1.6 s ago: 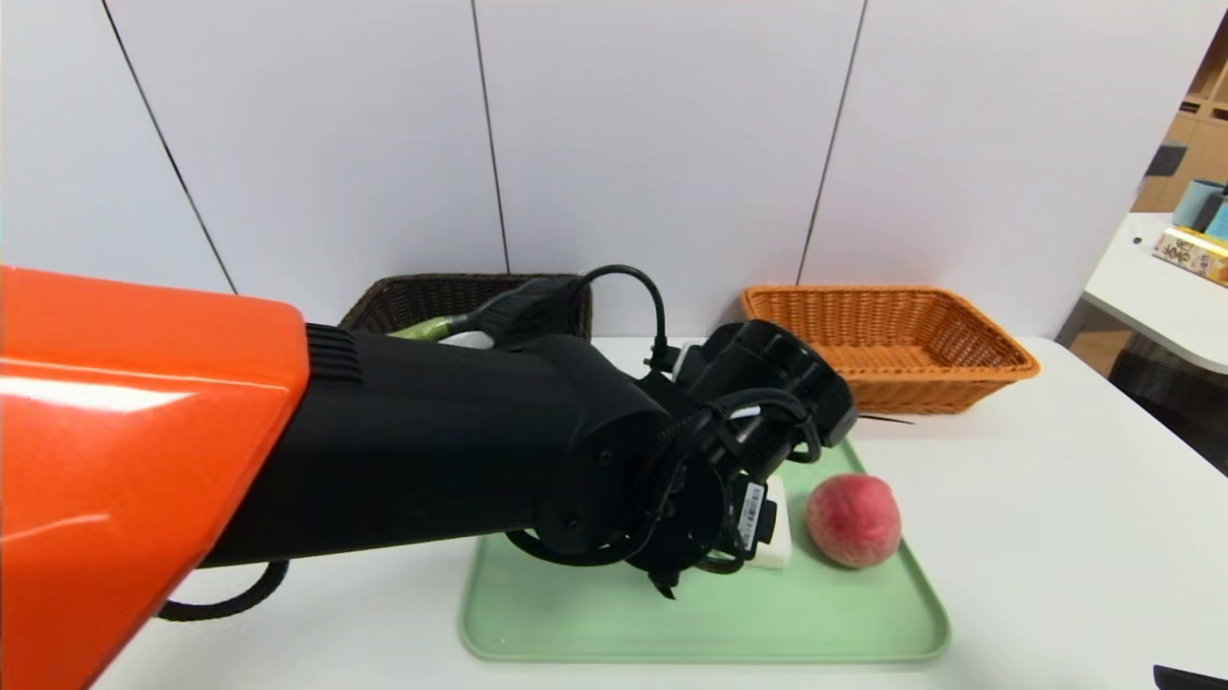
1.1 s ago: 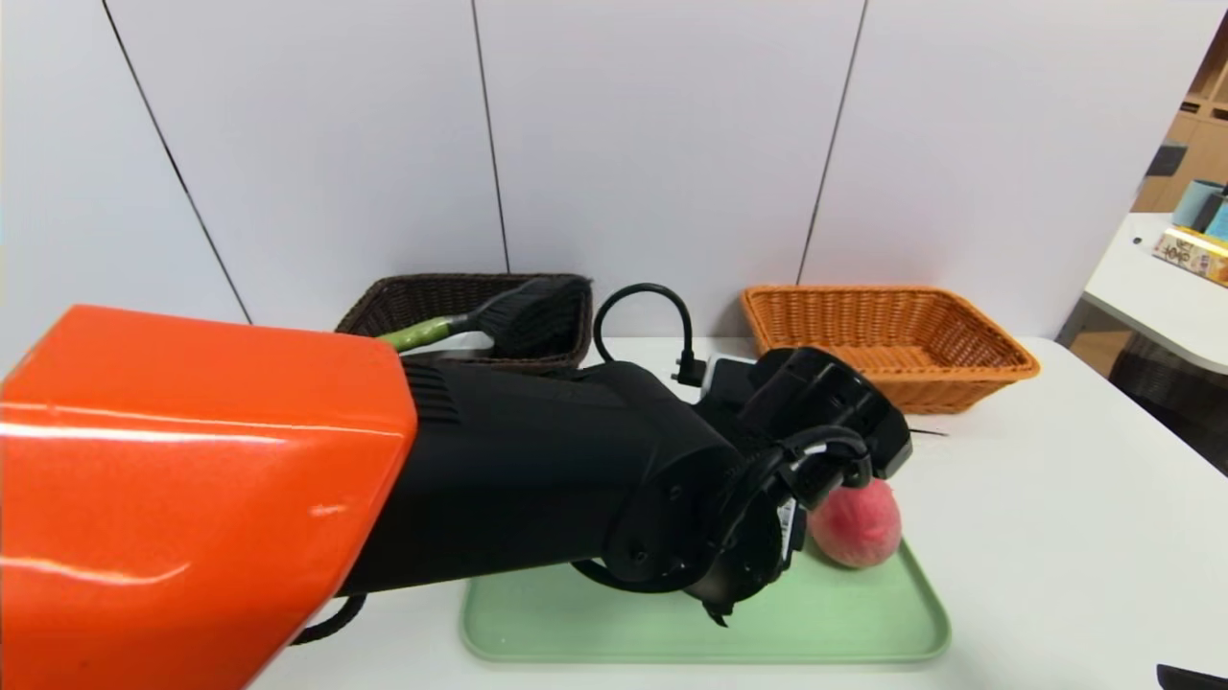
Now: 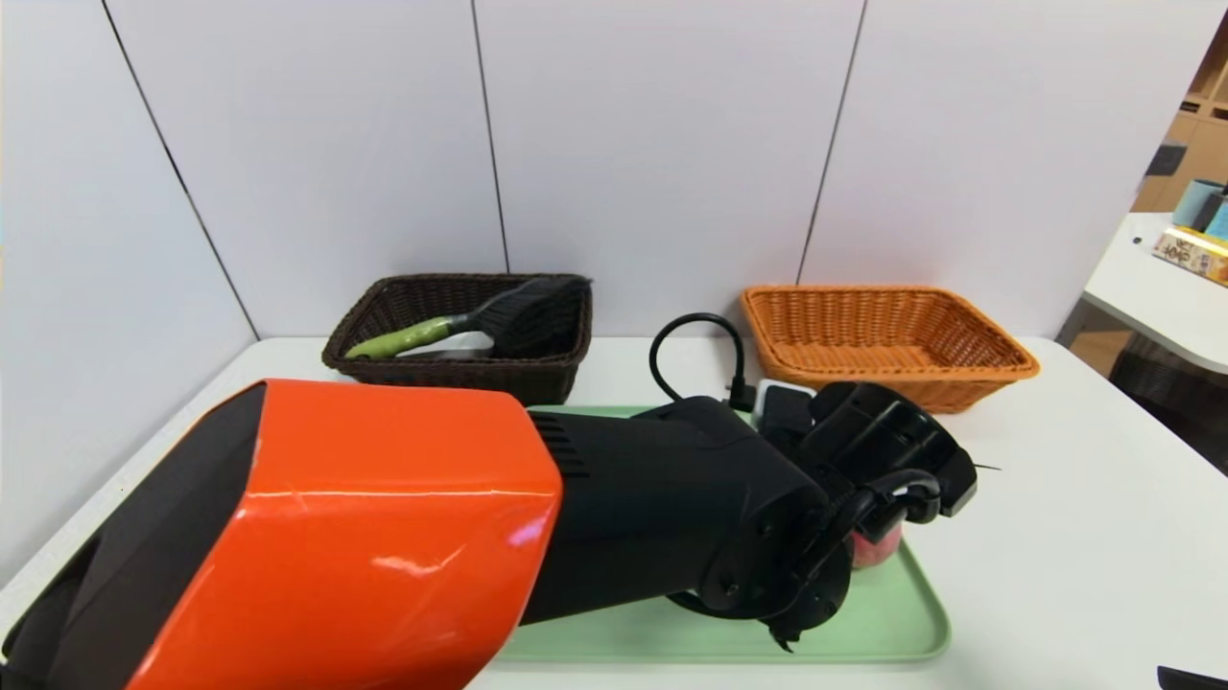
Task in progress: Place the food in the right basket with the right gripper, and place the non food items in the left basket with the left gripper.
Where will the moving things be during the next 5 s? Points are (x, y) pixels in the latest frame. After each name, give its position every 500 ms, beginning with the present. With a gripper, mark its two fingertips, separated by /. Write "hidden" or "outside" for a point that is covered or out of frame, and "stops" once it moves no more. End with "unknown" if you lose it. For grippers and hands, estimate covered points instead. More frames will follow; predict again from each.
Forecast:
white soap bar: hidden hidden hidden hidden hidden hidden hidden hidden (482, 248) (416, 230) (421, 259)
robot's left gripper: (699, 501)/(806, 534) (696, 499)/(798, 531) (689, 488)/(789, 516) (691, 492)/(788, 521) (693, 496)/(784, 523) (708, 498)/(764, 515) (695, 469)/(753, 486) (593, 329)/(652, 346) (445, 239)/(495, 254) (386, 220)/(424, 241) (402, 254)/(436, 275)
robot's right gripper: (1167, 677)/outside (1169, 678)/outside (1176, 684)/outside outside outside (1183, 686)/outside (1183, 685)/outside (1184, 682)/outside (1184, 680)/outside (1187, 663)/outside (1178, 661)/outside

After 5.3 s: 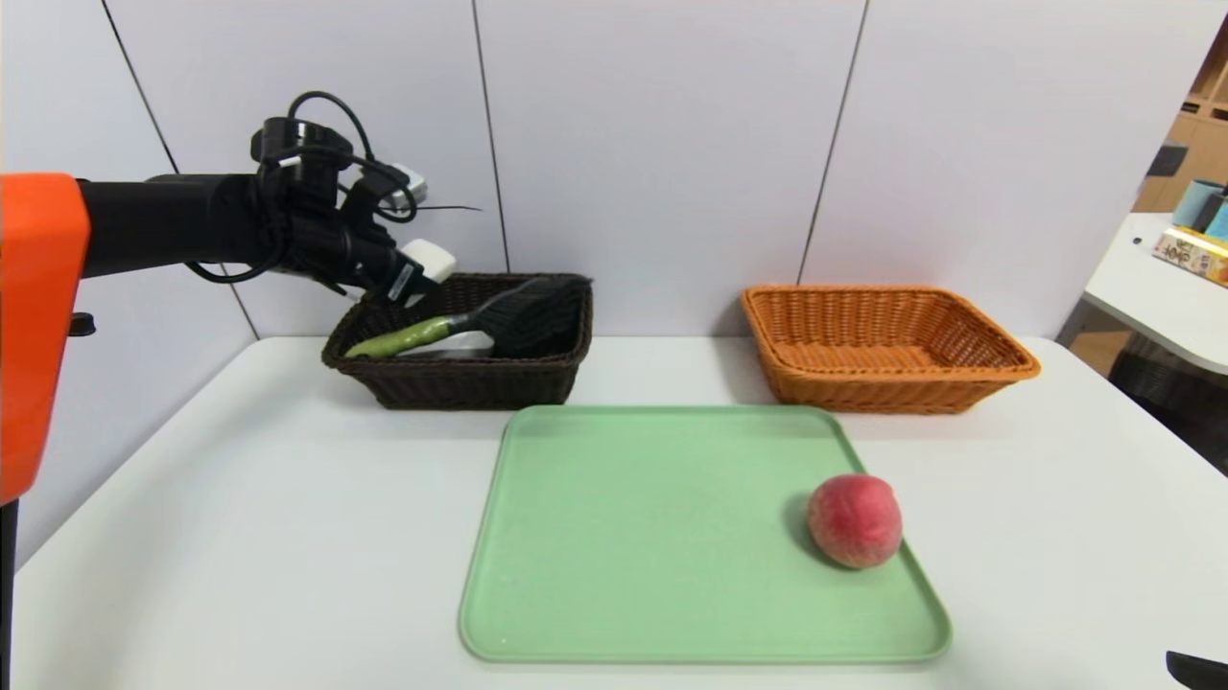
white soap bar: (418, 270) (409, 292) (407, 332) (407, 332) (407, 332) hidden hidden hidden hidden hidden hidden
robot's left gripper: (400, 266)/(432, 286) (390, 277)/(426, 298) (378, 262)/(429, 290) (398, 238)/(467, 249) (455, 300)/(542, 303) (489, 392)/(574, 451) (508, 418)/(578, 508) (518, 418)/(589, 505) stops
robot's right gripper: (1173, 663)/outside (1168, 659)/outside (1168, 653)/outside (1166, 601)/outside (1142, 536)/outside (1043, 467)/(1133, 445) (942, 433)/(1030, 417) (858, 479)/(945, 452) (838, 501)/(925, 469) (831, 531)/(916, 498) (814, 543)/(897, 511)

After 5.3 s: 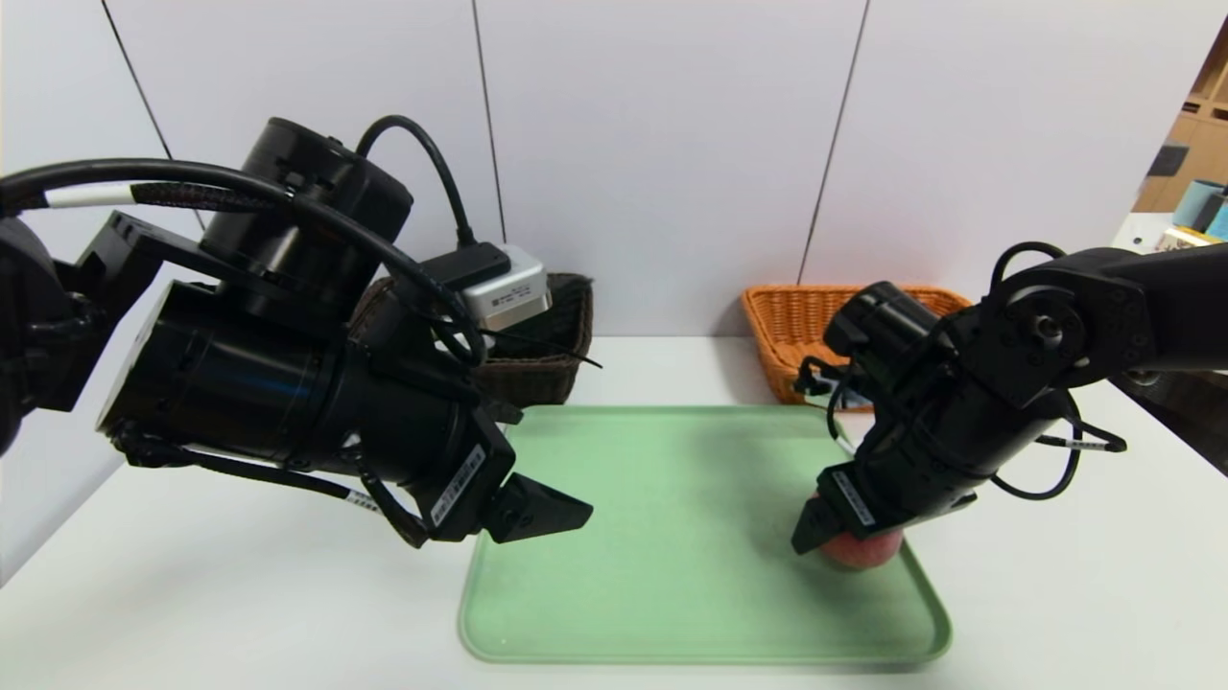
pink peach: (854, 521) (850, 523) (853, 449) (855, 369) (860, 333) (865, 308) (858, 325) (852, 337) stops
robot's left gripper: (516, 426)/(584, 516) (512, 429)/(580, 521) (510, 425)/(579, 517) (515, 422)/(584, 514) (526, 409)/(597, 496) (529, 412)/(599, 499) (530, 415)/(599, 501) (528, 410)/(598, 497) (496, 375)/(571, 466) (394, 357)/(470, 459) (216, 416)/(301, 529)
robot's right gripper: (808, 548)/(890, 515) (824, 544)/(876, 523) (820, 512)/(871, 493) (821, 385)/(876, 372) (837, 310)/(891, 306) (841, 311)/(890, 310) (837, 334)/(895, 333) (835, 319)/(906, 320) (867, 265)/(952, 275) (941, 262)/(1046, 274) (1122, 393)/(1224, 381)

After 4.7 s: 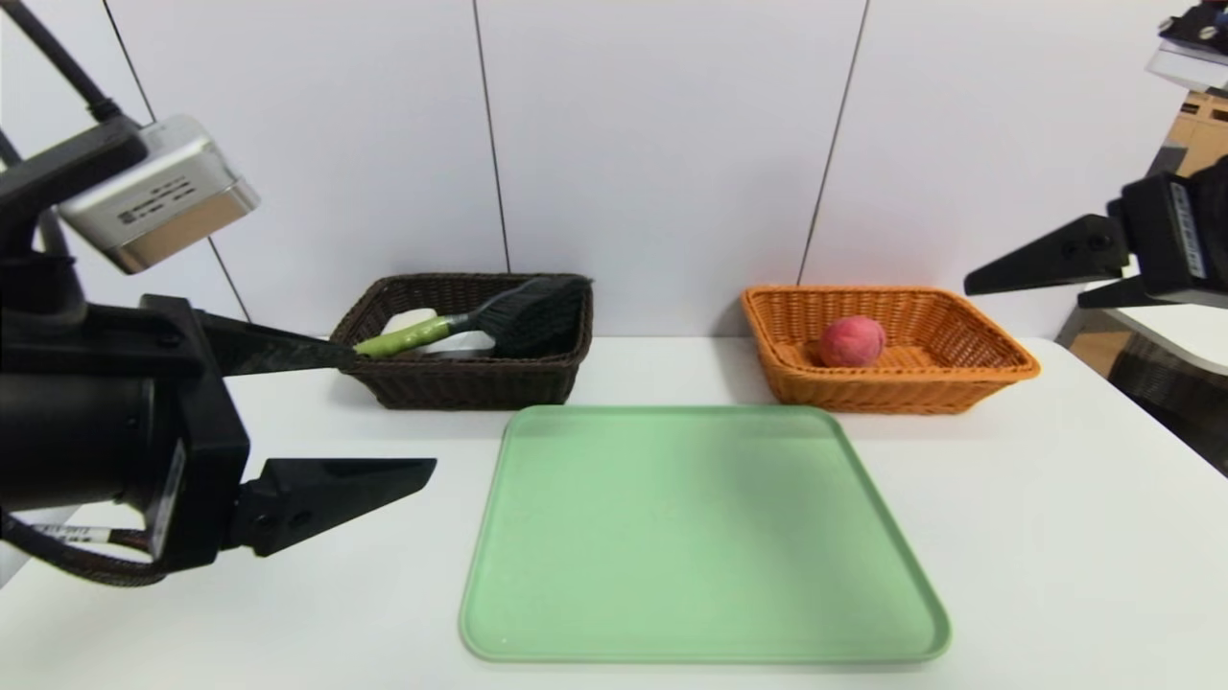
robot's left gripper: (339, 370)/(417, 476) (154, 442)/(247, 554) outside/(75, 601) outside/(3, 683) outside outside outside outside outside outside outside
robot's right gripper: (983, 289)/(1091, 298) (1211, 470)/outside outside outside outside outside outside outside outside outside outside

